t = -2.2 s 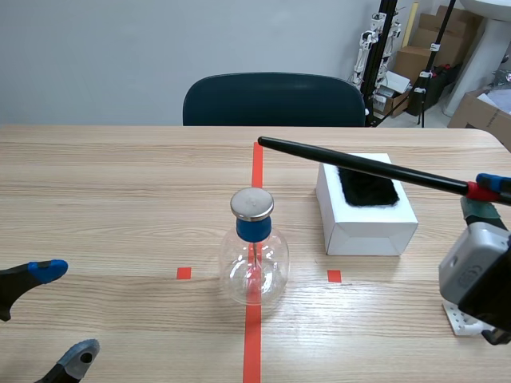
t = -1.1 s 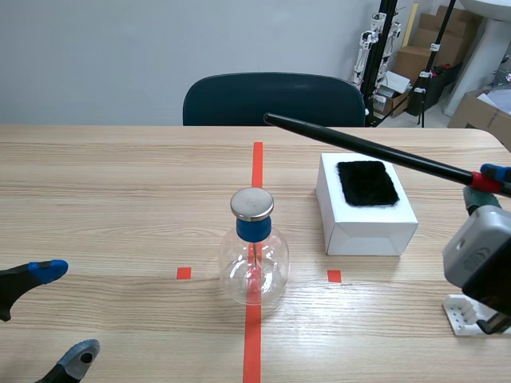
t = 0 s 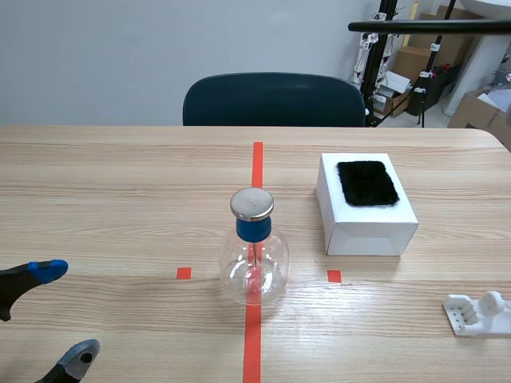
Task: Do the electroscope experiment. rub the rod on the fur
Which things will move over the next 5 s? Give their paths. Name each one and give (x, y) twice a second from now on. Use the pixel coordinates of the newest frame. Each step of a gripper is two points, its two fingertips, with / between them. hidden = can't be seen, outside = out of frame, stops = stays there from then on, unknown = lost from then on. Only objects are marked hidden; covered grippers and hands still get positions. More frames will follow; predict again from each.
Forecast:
black rod with red band: (451, 27) (451, 50) (452, 73) (454, 98) (446, 127) (448, 142) (439, 150) (437, 153) (434, 158) (434, 163) (437, 172)
robot's right gripper: outside outside outside outside outside outside/(509, 119) (498, 137)/(494, 129) (506, 141)/(502, 132) (506, 152)/(502, 144) outside/(509, 143) outside

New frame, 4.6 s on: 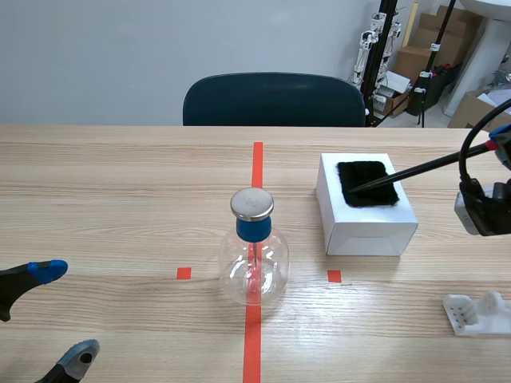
black rod with red band: (434, 164) (438, 174) (449, 159) (458, 148) (460, 152) (454, 158) (448, 164) (445, 166) (448, 163) (452, 159) (453, 158)
robot's right gripper: (503, 156)/(499, 148) (507, 156)/(502, 147) outside outside outside outside (509, 158)/(508, 149) outside outside outside outside

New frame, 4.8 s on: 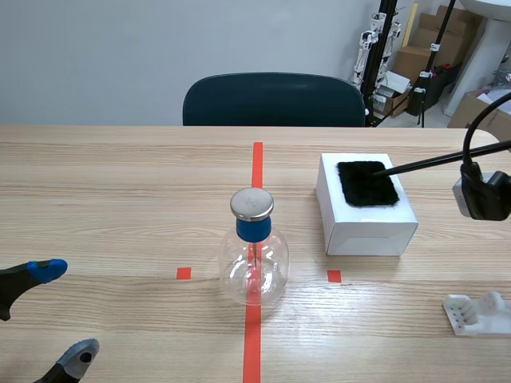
black rod with red band: (454, 157) (453, 159) (452, 161) (450, 162) (447, 158) (439, 124) (405, 117) (340, 198) (316, 222) (318, 222) (324, 220)
robot's right gripper: outside outside outside outside/(509, 148) (506, 161)/(503, 152) outside outside (437, 231)/(443, 214) (413, 246)/(418, 230) (413, 246)/(419, 230) (417, 245)/(423, 229)

